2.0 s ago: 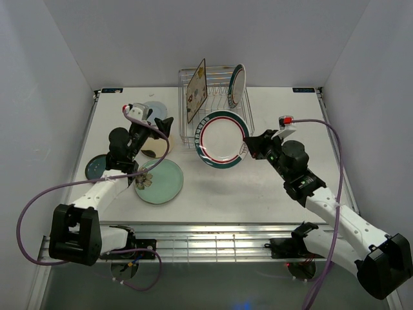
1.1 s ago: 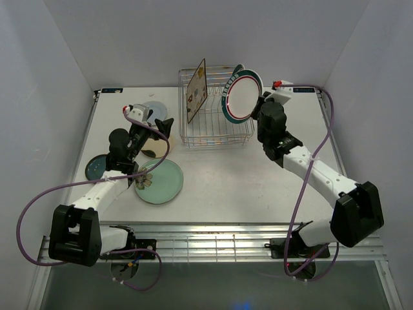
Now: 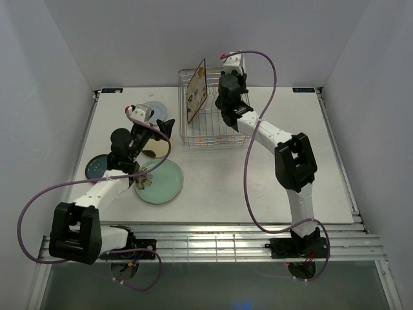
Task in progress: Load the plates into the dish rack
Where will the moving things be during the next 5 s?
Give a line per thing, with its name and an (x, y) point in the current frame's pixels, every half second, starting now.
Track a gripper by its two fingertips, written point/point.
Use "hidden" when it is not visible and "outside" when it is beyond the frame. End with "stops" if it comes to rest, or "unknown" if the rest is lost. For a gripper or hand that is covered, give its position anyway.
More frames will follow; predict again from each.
white plate with green and red rim: (236, 79) (231, 80) (229, 82) (228, 84) (229, 86) stops
robot's right gripper: (245, 74)/(245, 74) (240, 74)/(240, 74) (238, 76)/(238, 76) (237, 80)/(237, 80) (237, 86)/(237, 86) (236, 90)/(241, 90) (236, 85)/(246, 86) (237, 85)/(254, 86) (233, 110)/(254, 110) (227, 138)/(246, 137) (208, 154)/(224, 150)

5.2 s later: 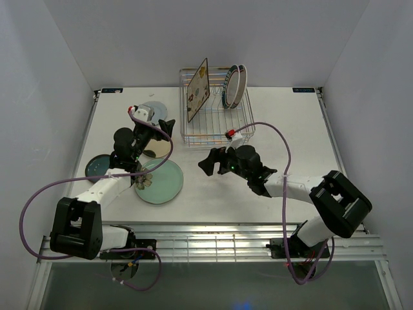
mint green flower plate: (159, 181) (159, 181) (159, 181) (159, 181) (159, 181) (158, 182) (156, 184) (160, 187) (163, 187) (165, 186) (168, 185)
robot's right gripper: (199, 163)/(214, 158) (189, 168)/(203, 165) (179, 178)/(192, 176) (176, 174)/(188, 176) (170, 174)/(182, 175) (172, 177)/(178, 178) (176, 179)/(176, 179) (180, 180)/(180, 180) (182, 180)/(182, 180) (184, 179)/(184, 179) (186, 176)/(186, 176)

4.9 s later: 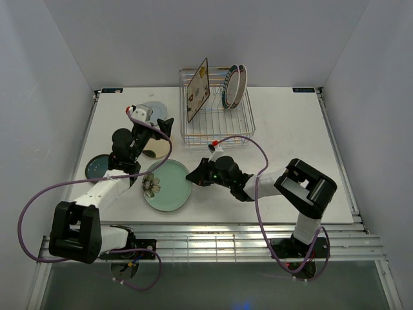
mint green flower plate: (167, 185) (173, 180) (182, 168) (200, 149) (216, 134) (226, 112) (232, 95) (235, 84) (232, 77) (230, 73) (226, 74)
robot's right gripper: (186, 176)/(186, 176) (190, 171)/(190, 171) (202, 160)/(202, 160) (222, 145)/(222, 145) (238, 135)/(238, 135) (248, 108)/(248, 108) (250, 96)/(251, 96) (253, 83)/(253, 83) (247, 72)/(247, 72) (242, 67)/(242, 67) (236, 70)/(236, 70)

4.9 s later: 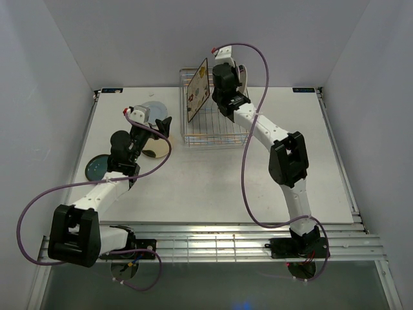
mint green flower plate: (226, 74) (225, 76) (224, 80) (224, 82) (224, 85) stops
robot's left gripper: (150, 109)/(171, 117) (151, 111)/(171, 118) (152, 111)/(172, 118) (152, 111)/(172, 118) (152, 111)/(172, 119) (153, 113)/(173, 120) (158, 115)/(177, 121) (165, 108)/(184, 114) (171, 108)/(188, 112) (173, 108)/(189, 110) (176, 111)/(186, 112)
robot's right gripper: (236, 70)/(236, 70) (234, 69)/(234, 68) (233, 72)/(233, 72) (232, 77)/(232, 77) (231, 82)/(231, 82) (229, 80)/(234, 80) (234, 76)/(244, 77) (239, 97)/(248, 97) (246, 106)/(255, 106) (247, 110)/(256, 110) (248, 110)/(251, 110)

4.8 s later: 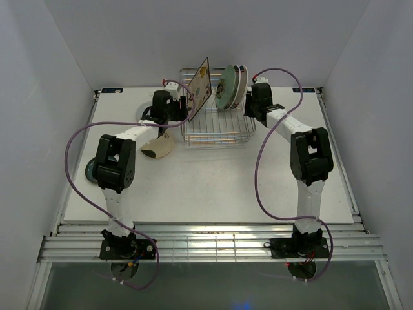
robot's left gripper: (175, 110)/(187, 112) (180, 112)/(184, 112) (180, 112)/(183, 112) (179, 113)/(181, 113) (179, 115)/(181, 116) (179, 116)/(181, 116) (179, 116)/(181, 116) (179, 116)/(181, 116) (178, 116)/(181, 116) (179, 117)/(181, 117) (178, 120)/(180, 120)
robot's right gripper: (247, 110)/(253, 111) (249, 110)/(249, 110) (249, 109)/(249, 109) (248, 109)/(248, 109) (249, 112)/(249, 112) (248, 109)/(251, 110) (245, 110)/(251, 110) (247, 113)/(247, 113) (248, 112)/(248, 112) (250, 117)/(250, 117) (249, 118)/(249, 118)

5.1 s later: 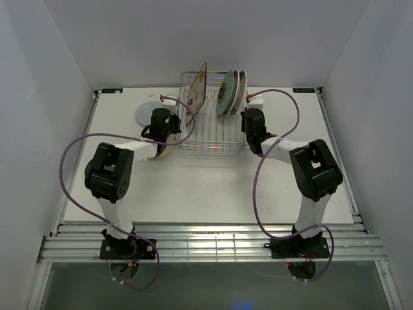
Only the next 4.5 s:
robot's left gripper: (178, 120)/(180, 120) (174, 117)/(191, 122) (174, 113)/(191, 120) (158, 106)/(177, 110) (149, 106)/(168, 109) (146, 107)/(165, 111) (149, 115)/(167, 120) (150, 115)/(166, 120) (150, 115)/(163, 119) (148, 114)/(159, 118)
robot's right gripper: (249, 118)/(249, 118) (248, 110)/(255, 111) (247, 111)/(263, 111) (246, 126)/(266, 126) (249, 145)/(268, 144) (247, 150)/(265, 149) (246, 151)/(264, 149) stops

